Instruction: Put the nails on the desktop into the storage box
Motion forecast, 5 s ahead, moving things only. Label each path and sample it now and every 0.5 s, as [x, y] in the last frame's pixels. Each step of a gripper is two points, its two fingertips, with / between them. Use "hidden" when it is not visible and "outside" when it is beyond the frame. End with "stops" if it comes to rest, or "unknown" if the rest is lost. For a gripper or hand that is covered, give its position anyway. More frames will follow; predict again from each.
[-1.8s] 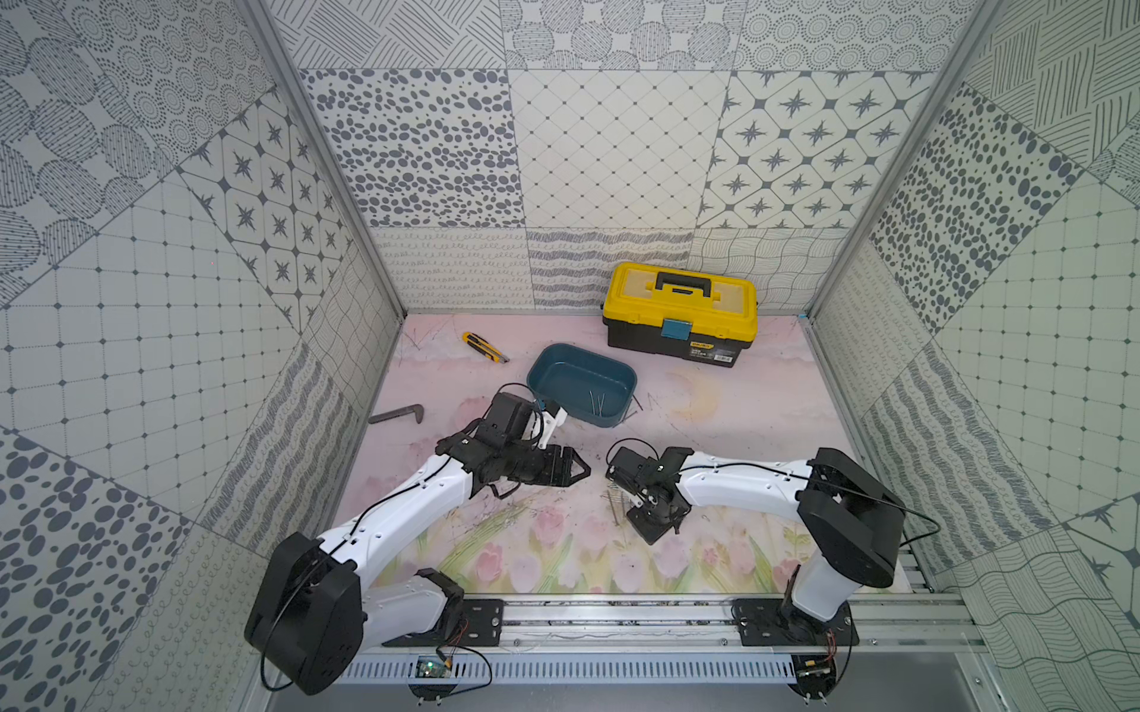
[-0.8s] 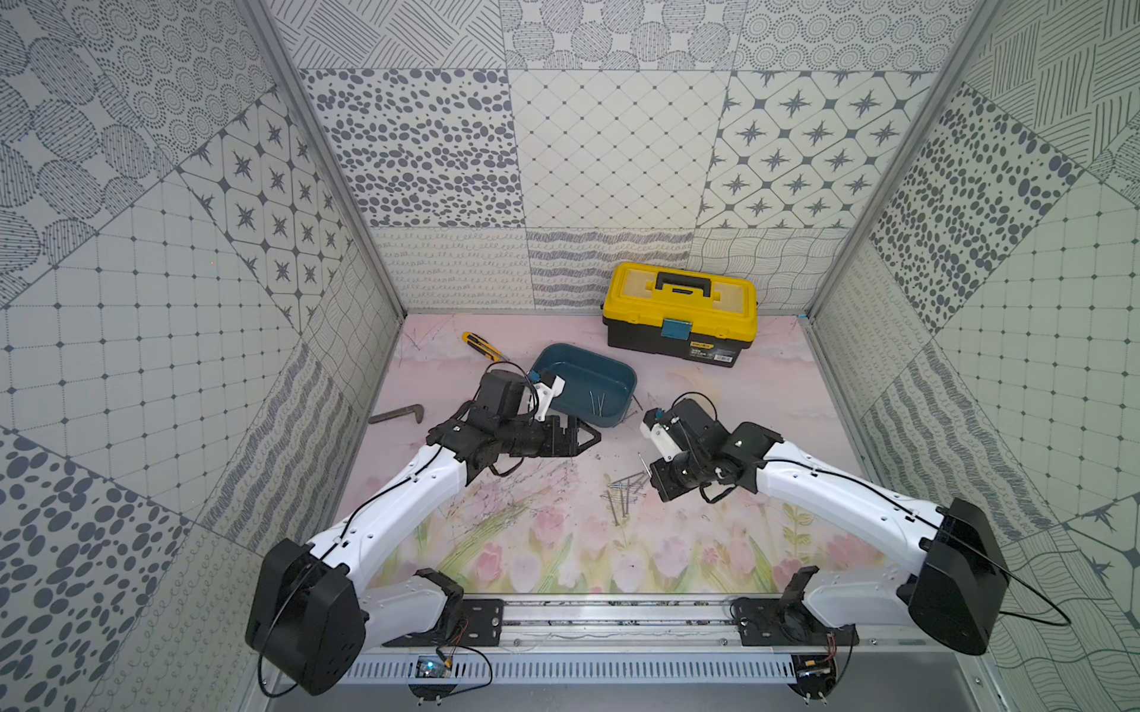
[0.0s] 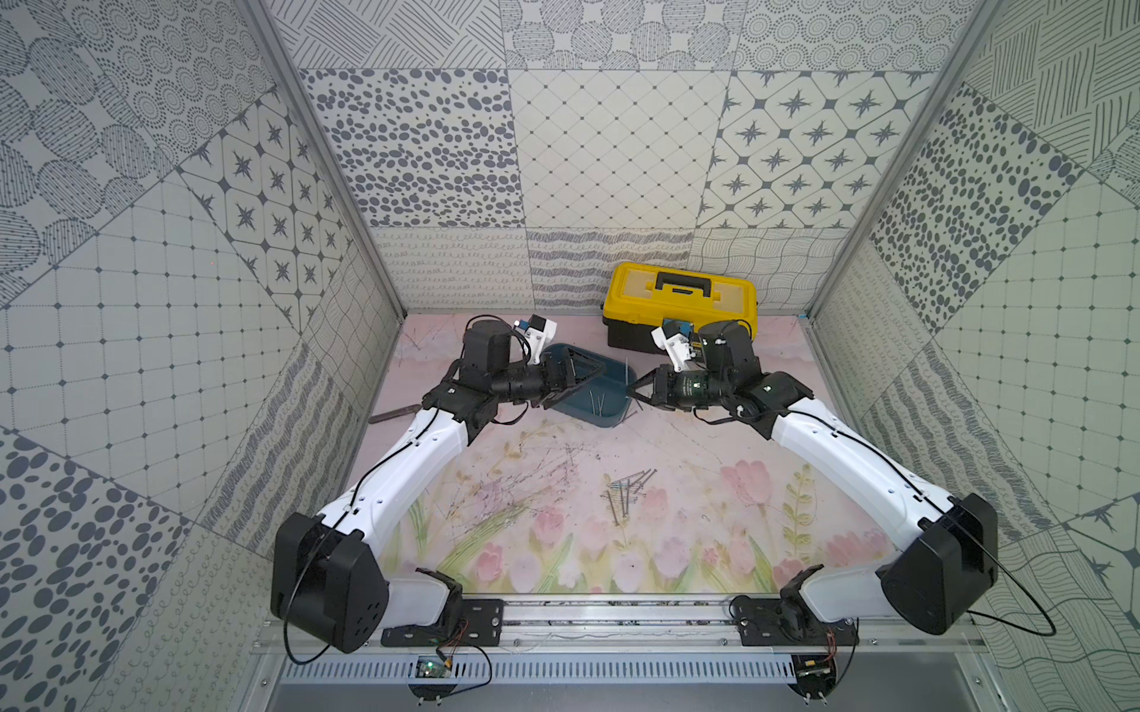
steel nail: [627, 383] [613, 376] [603, 375] [600, 372] [600, 369] [598, 369] [587, 382] [579, 394] stops
robot's left gripper: [581, 384]/[603, 371] [596, 376]/[609, 363] [603, 374]/[610, 365] [608, 370]/[608, 369] [604, 360]/[605, 359] [603, 359]/[604, 359] [586, 375]/[587, 375] [576, 390]/[577, 390] [570, 393]/[583, 392] [570, 388]/[589, 385] [553, 433]/[576, 430]
robot's right gripper: [626, 390]/[627, 390] [609, 383]/[610, 384] [601, 389]/[602, 389] [598, 383]/[598, 384] [610, 372]/[616, 378] [638, 396]/[648, 397] [653, 407]/[666, 406] [655, 411]/[668, 409] [656, 420]/[672, 417] [659, 430]/[674, 428] [651, 435]/[665, 432]

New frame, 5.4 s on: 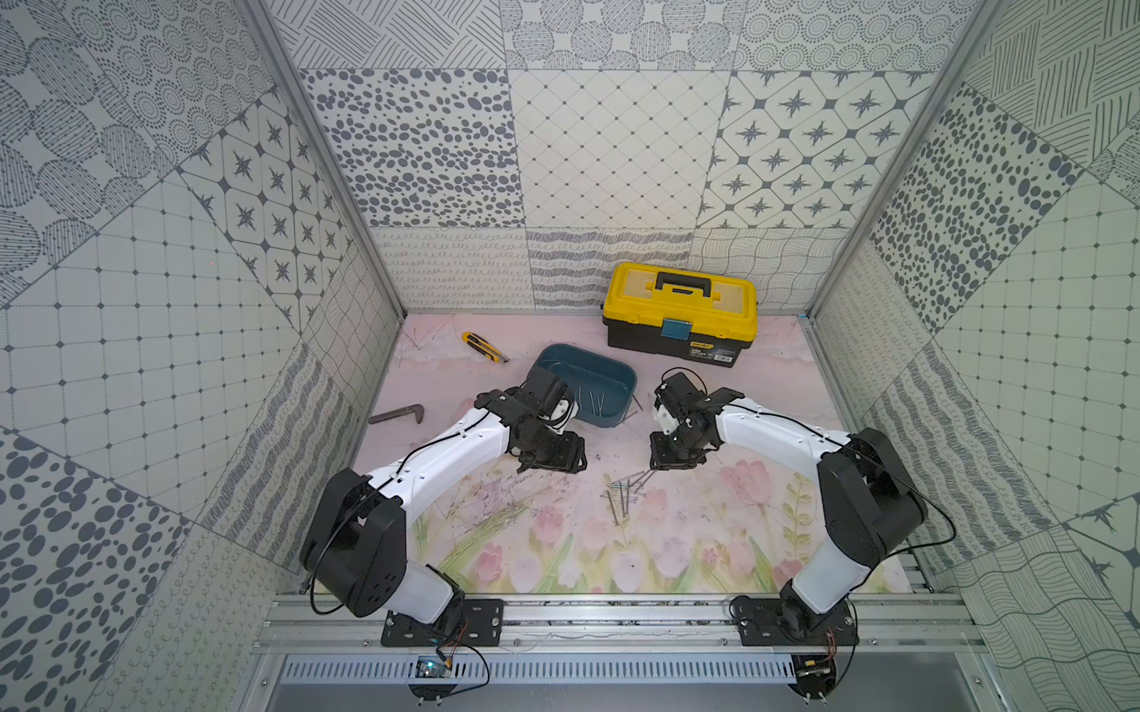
steel nail: [641, 482] [641, 482] [640, 482] [638, 481] [636, 481] hidden hidden hidden hidden hidden [618, 477]
robot's right gripper: [652, 466]/[666, 466] [651, 478]/[666, 484] [640, 483]/[652, 491] [637, 478]/[647, 484] [633, 468]/[645, 468] [656, 489]/[656, 472] [651, 484]/[643, 466] [644, 480]/[637, 463] [640, 477]/[635, 466] stops

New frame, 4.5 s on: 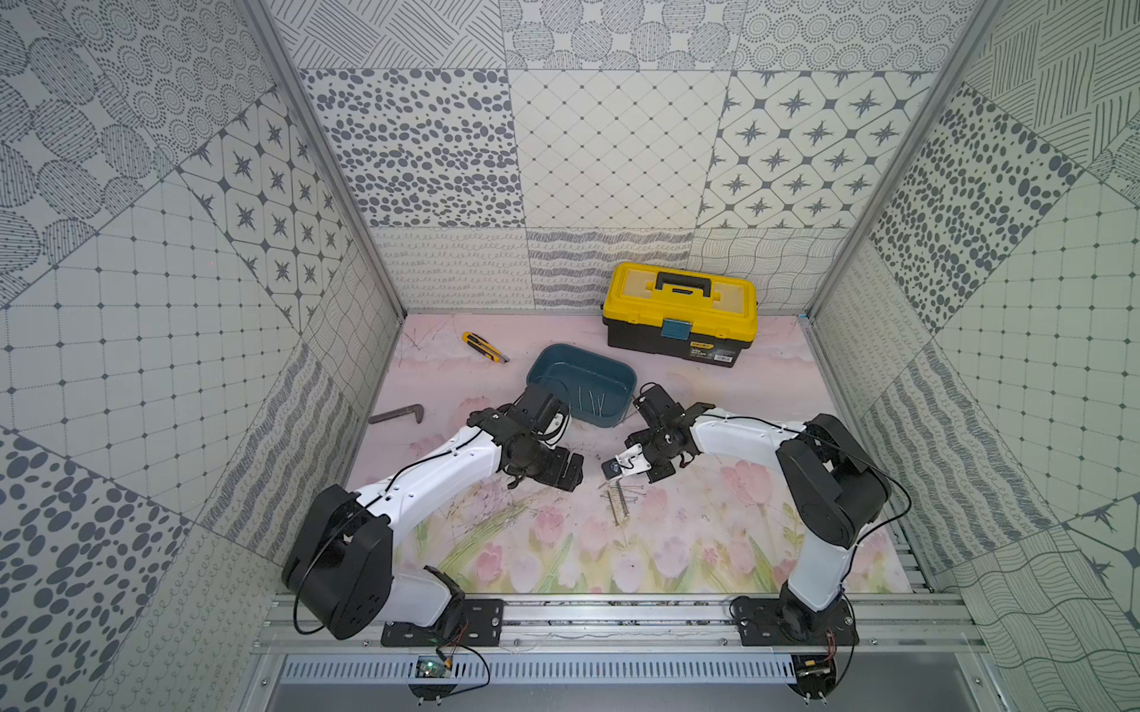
steel nail: hidden [618, 477] hidden [618, 477] [618, 477] [618, 477] [618, 477] [630, 463] [622, 425] [582, 377] [597, 399]
robot's left gripper: [541, 464]/[580, 476] [541, 463]/[580, 474] [541, 463]/[581, 473] [540, 463]/[580, 472] [538, 463]/[578, 471] [538, 464]/[577, 472] [537, 463]/[576, 471] [538, 455]/[577, 462] [534, 433]/[573, 430] [527, 431]/[565, 426] [520, 436]/[559, 431]
robot's right gripper: [630, 472]/[630, 471] [635, 476]/[634, 474] [644, 488]/[642, 480] [638, 478]/[634, 465] [636, 482]/[632, 471] [640, 495]/[635, 481] [630, 485]/[629, 484] [634, 470]/[634, 468] [616, 424]/[617, 423] [583, 378]/[584, 378] [597, 389]/[599, 390]

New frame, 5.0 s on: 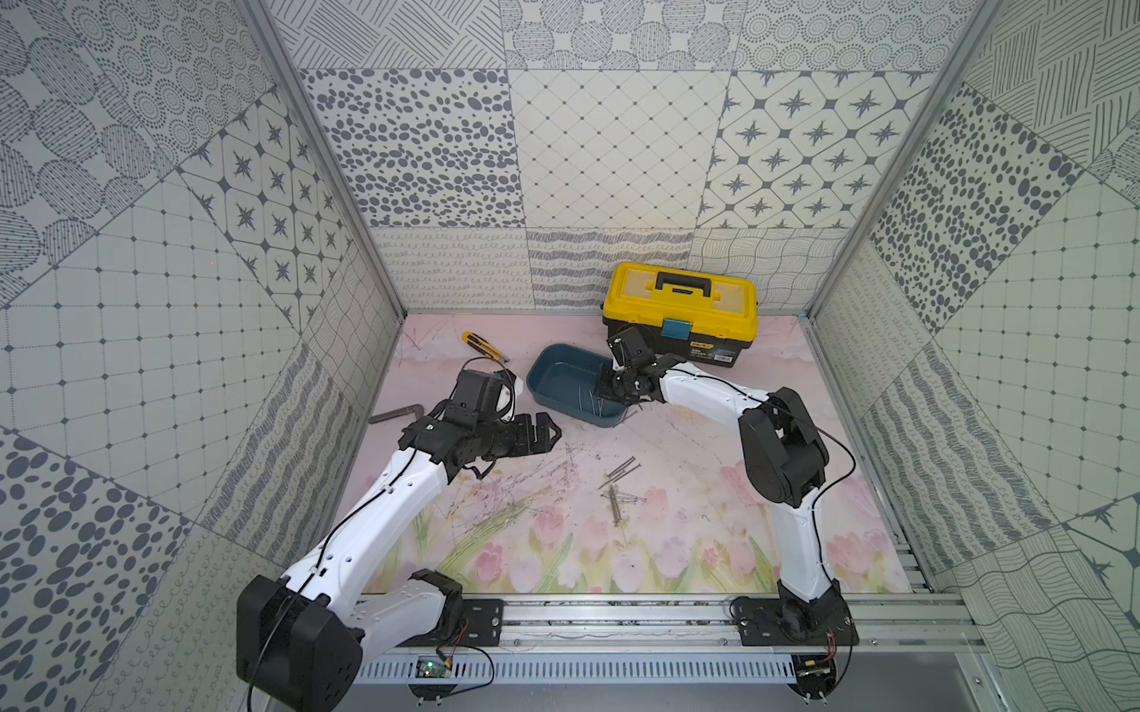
steel nail: [616, 504] [616, 504] [616, 504] [616, 504] [616, 504] hidden hidden [625, 476] [607, 420] [593, 404] [593, 396]
robot's left gripper: [520, 436]/[559, 431] [520, 438]/[559, 432] [520, 437]/[559, 432] [518, 450]/[557, 443] [516, 462]/[555, 455] [518, 465]/[556, 457] [518, 466]/[557, 457] [526, 463]/[562, 453] [566, 434]/[589, 417] [590, 408]/[600, 392] [595, 402]/[599, 392]
robot's right gripper: [597, 389]/[599, 390] [584, 373]/[621, 377] [606, 371]/[644, 360] [622, 479]/[643, 469] [607, 508]/[623, 502] [609, 517]/[619, 513] [617, 510]/[619, 509] [631, 481]/[633, 480] [606, 428]/[608, 428] [592, 415]/[594, 416] [593, 407]/[594, 408]

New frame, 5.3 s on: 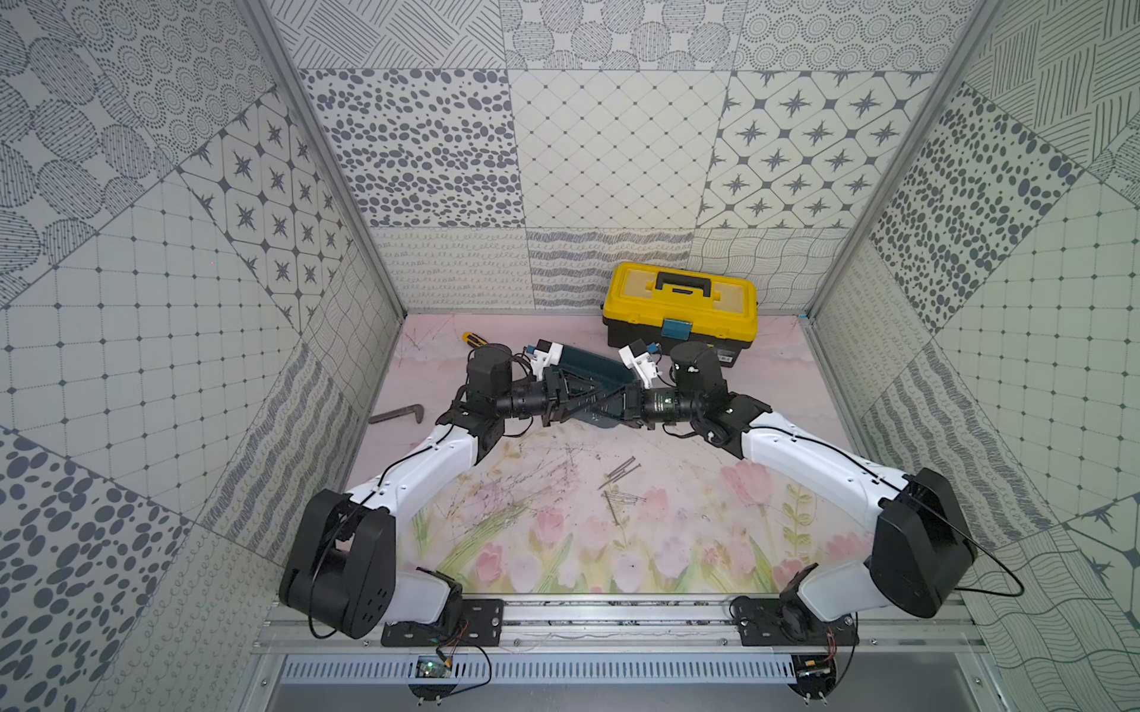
robot's left gripper: [596, 398]/[600, 390] [593, 392]/[594, 388] [591, 389]/[591, 389] [591, 391]/[591, 391] [595, 381]/[595, 381] [595, 373]/[595, 373] [595, 362]/[595, 362] [600, 396]/[600, 396] [595, 402]/[600, 402] [579, 385]/[597, 383] [538, 418]/[568, 413]
robot's right gripper: [591, 409]/[592, 409] [592, 406]/[593, 407] [593, 404]/[594, 405] [597, 403]/[598, 405] [602, 394]/[603, 395] [621, 405]/[622, 406] [627, 404]/[629, 405] [630, 409]/[632, 410] [634, 414]/[636, 415] [634, 403]/[636, 404] [617, 393]/[619, 394]

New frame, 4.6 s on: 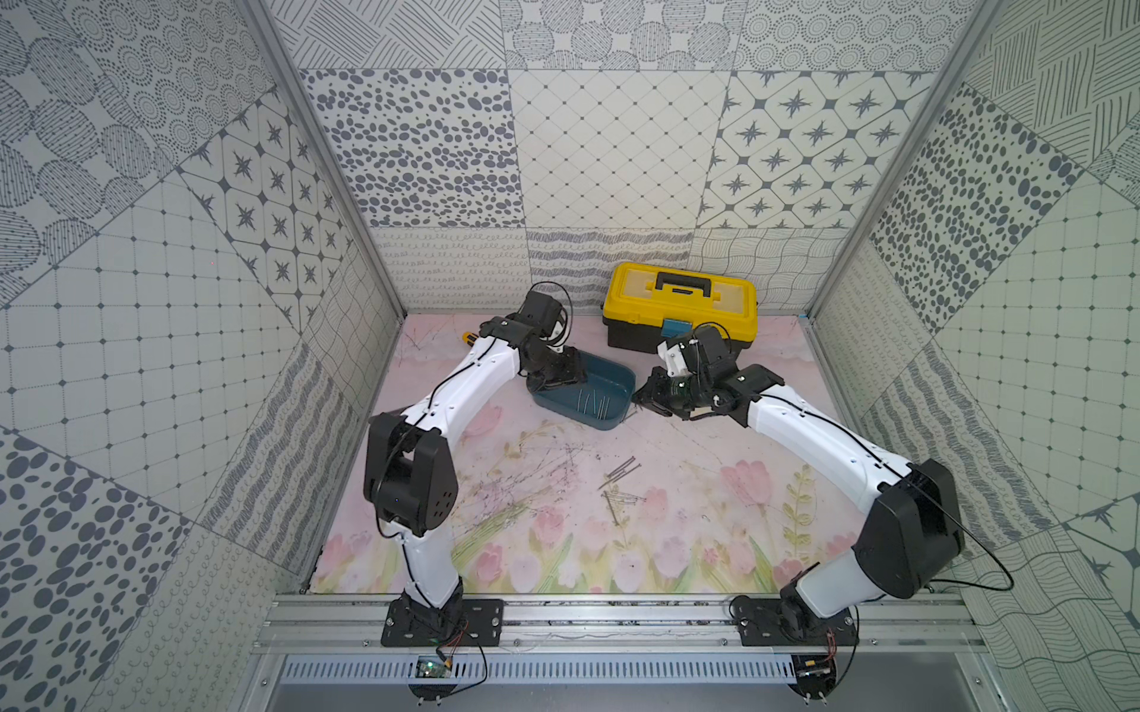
robot's left gripper: [566, 381]/[587, 379] [534, 429]/[566, 423] [530, 452]/[565, 442] [533, 454]/[568, 442] [535, 457]/[570, 446] [533, 455]/[568, 444] [532, 457]/[566, 445] [530, 452]/[565, 441] [539, 455]/[574, 446] [573, 501]/[613, 496] [595, 528]/[629, 522]
robot's right gripper: [633, 398]/[635, 399] [612, 393]/[614, 394] [602, 416]/[604, 416] [598, 408]/[600, 409] [589, 404]/[591, 405] [595, 398]/[597, 399] [596, 387]/[597, 388] [599, 386]/[613, 393] [613, 356]/[628, 359] [680, 414]/[693, 417] [684, 436]/[698, 438]

